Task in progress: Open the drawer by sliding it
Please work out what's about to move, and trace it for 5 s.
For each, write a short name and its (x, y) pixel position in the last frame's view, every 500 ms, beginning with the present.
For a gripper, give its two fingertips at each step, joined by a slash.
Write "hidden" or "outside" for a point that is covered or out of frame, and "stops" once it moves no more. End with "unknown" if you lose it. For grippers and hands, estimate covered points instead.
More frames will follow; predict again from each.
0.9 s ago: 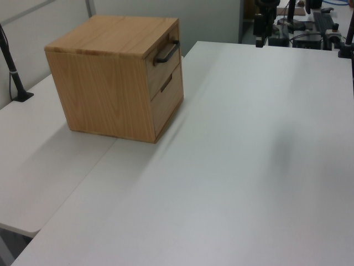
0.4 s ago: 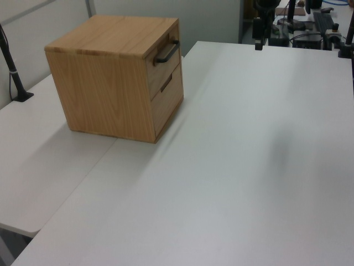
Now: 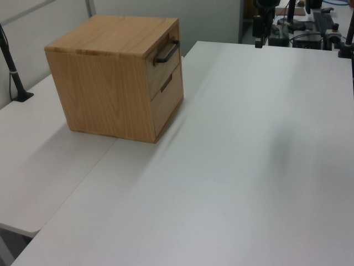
wooden drawer with black handle: (136, 59) (136, 59) (136, 59) (136, 59) (136, 59) (136, 59) (136, 59) (139, 59) (161, 60) (183, 62) (189, 63)
gripper: (267, 36)/(259, 48) (272, 36)/(254, 46) (258, 42)/(232, 43) (229, 49)/(205, 40) (198, 52)/(180, 36) (180, 58)/(168, 44) (174, 54)/(170, 51) (174, 54)/(172, 51) (199, 56)/(196, 53) (227, 57)/(224, 54) (238, 52)/(231, 45)

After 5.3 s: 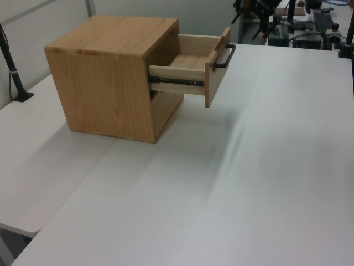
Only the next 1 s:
gripper: (252, 38)/(234, 24) (273, 20)/(247, 10) (290, 28)/(267, 33)

